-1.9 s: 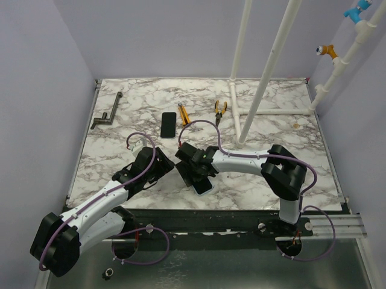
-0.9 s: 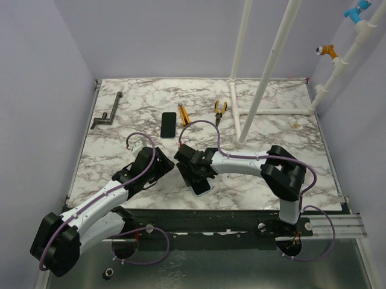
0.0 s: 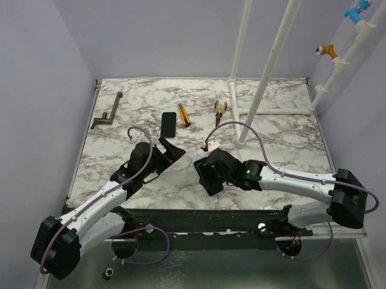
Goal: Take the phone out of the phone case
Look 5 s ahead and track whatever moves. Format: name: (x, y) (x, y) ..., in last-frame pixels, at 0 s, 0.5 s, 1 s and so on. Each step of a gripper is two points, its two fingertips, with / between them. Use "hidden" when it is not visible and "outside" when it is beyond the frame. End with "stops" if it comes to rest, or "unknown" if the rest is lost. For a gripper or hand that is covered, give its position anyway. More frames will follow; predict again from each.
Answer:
phone in light blue case: (209, 176) (208, 176) (207, 176) (207, 175) (207, 175) (207, 174) (202, 162) (192, 144) (189, 132) stops
robot's left gripper: (172, 161)/(185, 152) (192, 159)/(201, 154) (198, 162)/(205, 159) (202, 162)/(206, 160) (204, 162)/(206, 161) (204, 161)/(205, 160) (197, 150)/(198, 149) (179, 131)/(180, 131) (174, 123)/(174, 122) stops
robot's right gripper: (202, 180)/(215, 172) (201, 180)/(214, 171) (201, 180)/(213, 171) (201, 179)/(214, 171) (201, 179)/(214, 170) (201, 178)/(213, 169) (196, 168)/(214, 161) (203, 158)/(217, 154) (201, 154)/(210, 150) (202, 145)/(205, 143) (197, 149)/(198, 148)

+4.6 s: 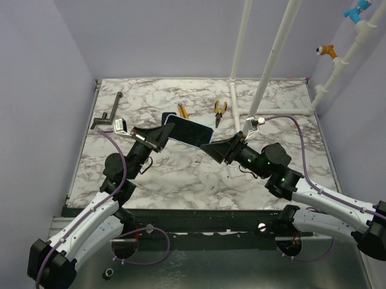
phone in light blue case: (188, 131) (189, 131) (191, 131) (194, 132) (199, 134) (200, 134) (201, 134) (201, 137) (198, 138) (195, 136) (195, 135)
robot's left gripper: (173, 123)/(173, 123) (173, 124)/(172, 123) (174, 124)/(173, 123) (181, 123)/(181, 122) (186, 124)/(186, 123) (188, 124)/(188, 123) (190, 124)/(189, 123) (190, 125)/(189, 124) (184, 125)/(184, 124) (181, 123)/(181, 122) (180, 121)/(180, 121)
robot's right gripper: (202, 145)/(206, 143) (197, 149)/(198, 148) (197, 149)/(198, 148) (201, 150)/(202, 149) (203, 153)/(204, 151) (204, 154)/(204, 152) (204, 155)/(205, 152) (205, 164)/(207, 153) (223, 164)/(227, 145) (212, 158)/(218, 146) (209, 156)/(213, 145)

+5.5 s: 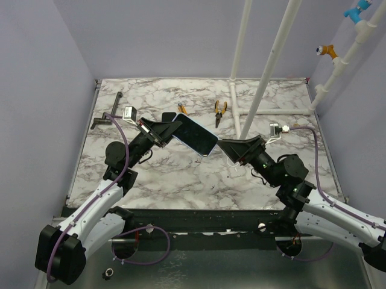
robot's right gripper: (219, 140)/(222, 139) (217, 135)/(218, 136) (216, 133)/(215, 134) (213, 133)/(213, 134) (210, 133)/(209, 134) (209, 133)/(208, 133) (210, 133)/(210, 134) (211, 133)/(211, 133) (209, 130)/(209, 130) (210, 128)/(210, 128) (219, 134)/(214, 132)

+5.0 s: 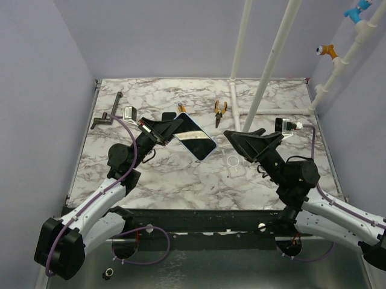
phone in light blue case: (194, 137) (193, 136) (191, 135) (190, 133) (191, 128) (194, 127) (196, 128) (197, 132) (194, 131) (188, 128) (185, 128)
robot's left gripper: (182, 119)/(182, 119) (180, 119)/(180, 119) (179, 118)/(179, 118) (178, 116)/(177, 116) (179, 112)/(179, 111) (183, 109)/(183, 109) (184, 110)/(183, 109) (187, 115)/(186, 114) (181, 114)/(181, 113) (174, 113)/(174, 112) (171, 113)/(171, 112)
robot's right gripper: (231, 133)/(224, 131) (210, 134)/(212, 136) (208, 133)/(208, 133) (207, 130)/(207, 130) (208, 125)/(207, 125) (211, 124)/(210, 124) (213, 125)/(212, 125) (221, 136)/(218, 134) (231, 135)/(234, 134) (212, 149)/(217, 150) (205, 146)/(209, 148)

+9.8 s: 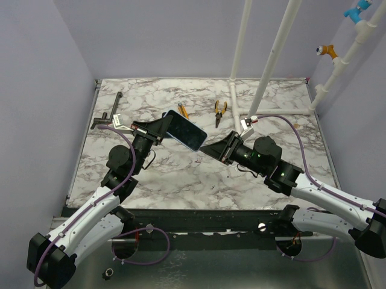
robot's right gripper: (201, 148)/(203, 149) (201, 148)/(202, 149) (199, 148)/(200, 149) (197, 148)/(198, 149) (195, 149)/(196, 149) (199, 148)/(201, 150) (214, 146)/(218, 148) (214, 142)/(218, 144) (212, 142)/(216, 144) (209, 141)/(214, 144) (209, 140)/(214, 143)

